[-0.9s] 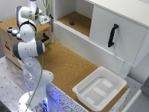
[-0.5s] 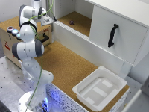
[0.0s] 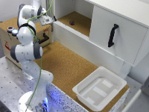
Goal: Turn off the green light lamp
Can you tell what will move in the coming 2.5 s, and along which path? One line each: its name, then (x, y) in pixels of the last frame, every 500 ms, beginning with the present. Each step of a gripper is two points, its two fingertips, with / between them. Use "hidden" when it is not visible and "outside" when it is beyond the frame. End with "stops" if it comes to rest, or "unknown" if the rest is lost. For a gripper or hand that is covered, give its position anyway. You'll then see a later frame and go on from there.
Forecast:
gripper: (42, 24)/(34, 26) (36, 26)/(28, 28) (29, 25)/(21, 28) (23, 25)/(15, 29) (20, 27)/(16, 29) (18, 28)/(18, 28)

